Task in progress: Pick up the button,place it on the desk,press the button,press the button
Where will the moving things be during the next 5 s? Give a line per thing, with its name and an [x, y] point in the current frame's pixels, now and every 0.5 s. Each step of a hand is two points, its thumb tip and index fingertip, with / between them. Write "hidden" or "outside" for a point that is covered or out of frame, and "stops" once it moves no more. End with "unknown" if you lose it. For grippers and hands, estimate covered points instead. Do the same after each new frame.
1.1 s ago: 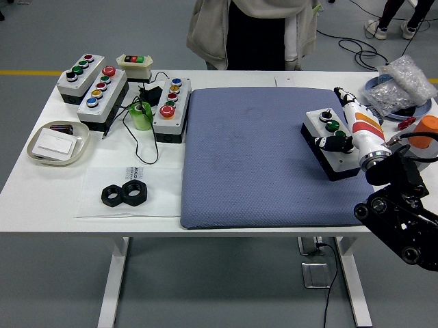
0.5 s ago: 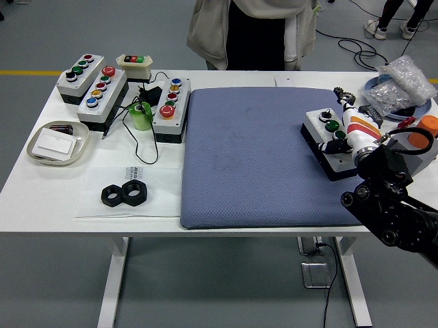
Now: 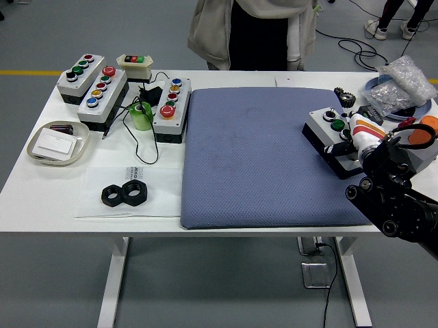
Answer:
grey four-button control box: [337, 143] [337, 142] [314, 138] [279, 160] [276, 172] [282, 173] stops
right hand (white five-fingered robot hand): [325, 150]/[344, 115] [328, 154]/[343, 118] [310, 154]/[316, 114] [285, 178]/[271, 136] [284, 189]/[263, 149] [288, 190]/[267, 149] [286, 189]/[264, 144] [294, 178]/[274, 128] [308, 163]/[294, 107] [308, 162]/[310, 119] [304, 181]/[306, 150]

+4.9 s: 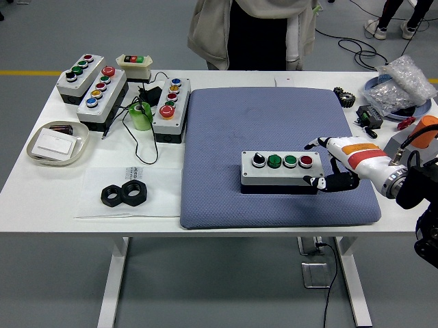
grey four-button control box: [282, 172] [282, 172] [282, 174] [282, 172] [282, 172] [282, 172] [282, 172] [282, 172] [282, 171] [296, 160] [315, 144]
right hand (white five-fingered robot hand): [304, 178]/[305, 148] [305, 189]/[307, 159] [305, 193]/[309, 162] [294, 180]/[296, 151] [289, 187]/[291, 159] [290, 187]/[292, 160] [301, 145]/[307, 113] [364, 74]/[386, 48] [391, 75]/[400, 68] [389, 79]/[394, 74] [385, 80]/[391, 74]
hand (human hand) on the left: outside outside outside outside outside outside outside outside [257, 130]/[255, 149] [280, 133]/[268, 155] [318, 107]/[291, 124]

